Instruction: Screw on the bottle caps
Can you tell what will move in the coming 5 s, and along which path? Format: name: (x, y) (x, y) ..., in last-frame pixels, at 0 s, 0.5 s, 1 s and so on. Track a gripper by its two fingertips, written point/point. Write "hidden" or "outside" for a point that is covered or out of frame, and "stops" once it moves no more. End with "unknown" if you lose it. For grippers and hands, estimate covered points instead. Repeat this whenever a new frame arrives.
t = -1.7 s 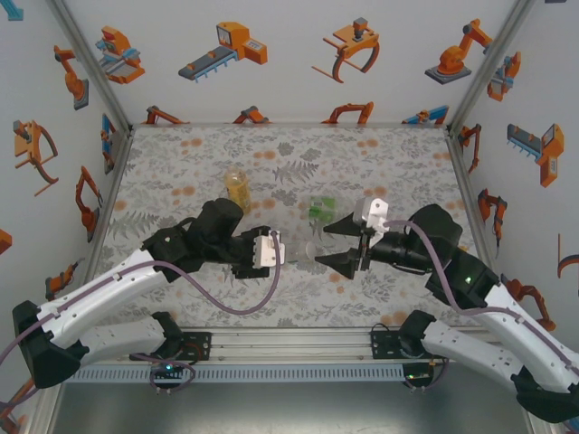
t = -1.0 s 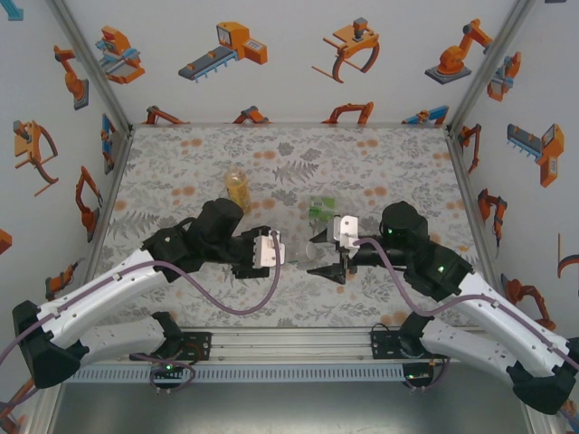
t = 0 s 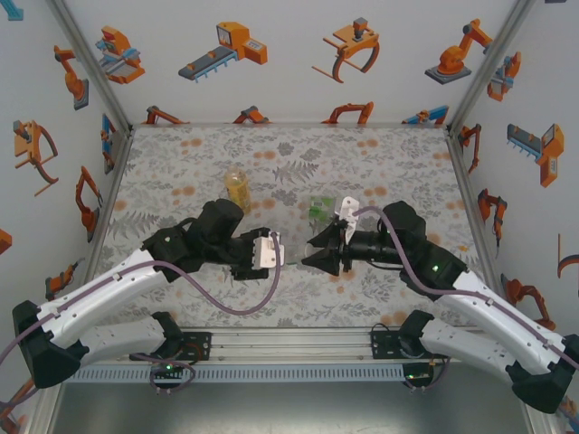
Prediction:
robot's left gripper: (277, 251)/(276, 271) (273, 247)/(273, 268) (272, 246)/(272, 266) (278, 248)/(277, 269) (279, 249)/(278, 270) (279, 250)/(278, 271) (279, 251)/(278, 272) (279, 250)/(277, 271) (276, 246)/(276, 267) (276, 244)/(276, 264) (274, 239)/(275, 260)
robot's right gripper: (302, 248)/(306, 234) (306, 229)/(313, 229) (308, 227)/(316, 231) (314, 219)/(326, 219) (315, 247)/(321, 228) (307, 261)/(308, 237) (306, 258)/(306, 241) (305, 248)/(308, 233) (306, 230)/(313, 224) (298, 219)/(315, 215) (284, 224)/(301, 222)

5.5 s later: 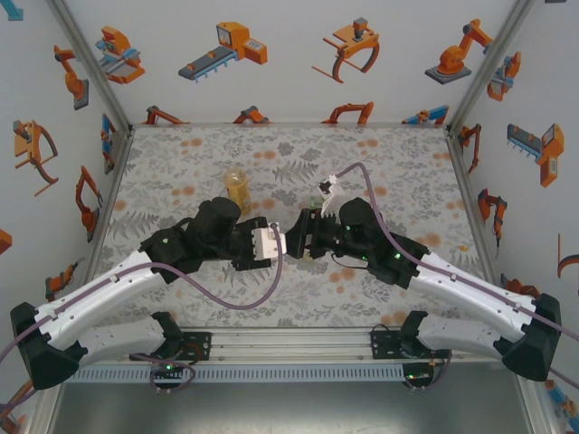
clear plastic bottle: (278, 242) (277, 243) (278, 244) (296, 239) (329, 217) (352, 178) (350, 175) (352, 178) (352, 178) (352, 178) hidden
robot's left gripper: (273, 235)/(275, 256) (272, 235)/(275, 257) (274, 232)/(277, 263) (273, 232)/(276, 263) (269, 224)/(275, 255) (255, 206)/(268, 233) (256, 206)/(268, 234) (257, 207)/(269, 235) (258, 207)/(269, 236) (261, 210)/(272, 239) (270, 219)/(277, 248)
robot's right gripper: (281, 225)/(294, 224) (281, 226)/(293, 224) (287, 231)/(299, 228) (304, 223)/(319, 218) (346, 200)/(362, 196) (349, 154)/(365, 150) (344, 152)/(358, 148) (344, 156)/(360, 152) (345, 149)/(364, 144) (353, 143)/(373, 137) (336, 184)/(351, 172)

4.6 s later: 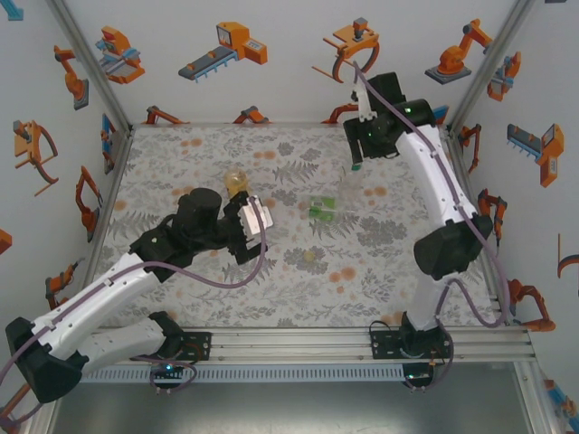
clear bottle with green label: (327, 210) (327, 210) (327, 210) (327, 210) (327, 214) (322, 231) (312, 258) (299, 273) (284, 272) (278, 272) (278, 272)
robot's left gripper: (263, 211)/(273, 240) (269, 219)/(276, 248) (266, 218)/(273, 248) (267, 219)/(274, 249) (267, 219)/(274, 250) (260, 213)/(269, 245) (235, 199)/(252, 227) (216, 193)/(238, 219) (218, 192)/(239, 218) (220, 192)/(241, 219) (228, 194)/(248, 223)
robot's right gripper: (353, 147)/(373, 141) (331, 190)/(345, 175) (321, 212)/(325, 191) (321, 219)/(323, 200) (319, 220)/(320, 206) (316, 229)/(316, 214) (311, 277)/(311, 261) (279, 282)/(278, 266) (273, 284)/(272, 264) (272, 282)/(271, 258) (296, 279)/(296, 252)

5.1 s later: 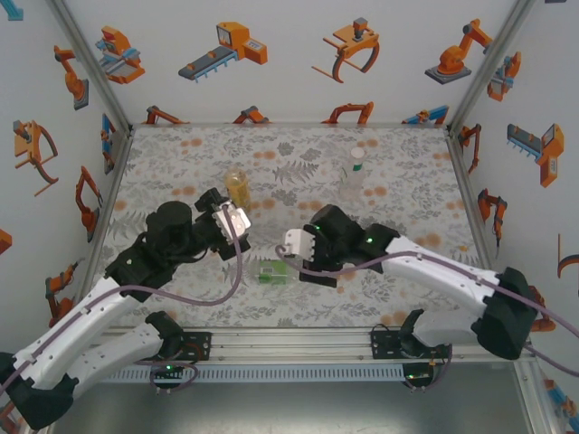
clear bottle with green label: (278, 272) (278, 272) (278, 272) (278, 272) (279, 271) (280, 268) (280, 264) (274, 250) (262, 226) (251, 207) (247, 209)
robot's left gripper: (235, 198)/(252, 229) (262, 221)/(268, 254) (279, 245)/(279, 273) (285, 253)/(285, 280) (284, 260)/(284, 283) (289, 261)/(289, 282) (291, 263)/(291, 279) (286, 249)/(288, 265) (272, 214)/(278, 231) (254, 199)/(262, 218) (248, 198)/(256, 218)
robot's right gripper: (304, 275)/(306, 248) (324, 256)/(337, 229) (331, 248)/(348, 221) (333, 248)/(350, 220) (333, 248)/(351, 220) (334, 248)/(351, 220) (334, 248)/(351, 220) (338, 243)/(357, 216) (337, 233)/(359, 213) (326, 232)/(346, 222) (312, 242)/(331, 237)

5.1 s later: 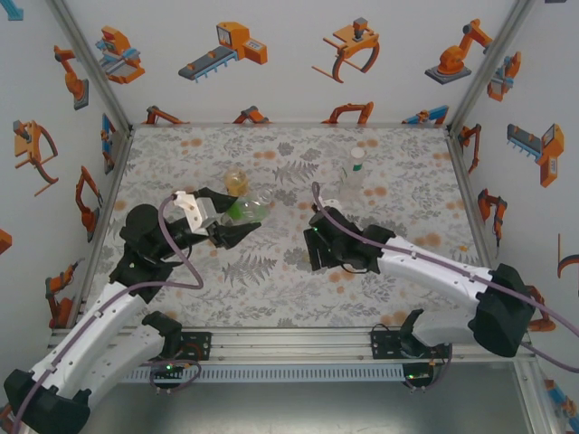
clear bottle with green label: (246, 209) (243, 212) (243, 216) (250, 219) (253, 220) (256, 221) (255, 219) stops
robot's left gripper: (247, 198)/(255, 218) (242, 200)/(250, 221) (243, 204)/(251, 224) (252, 208)/(258, 229) (259, 213)/(262, 234) (260, 212)/(263, 233) stops
robot's right gripper: (312, 246)/(330, 241) (303, 263)/(321, 260) (303, 259)/(320, 256) (289, 212)/(306, 210) (279, 212)/(294, 210) (278, 212)/(292, 209) (278, 210)/(292, 207) (280, 209)/(295, 205) (307, 228)/(323, 226) (307, 253)/(322, 252) (303, 261)/(318, 260)

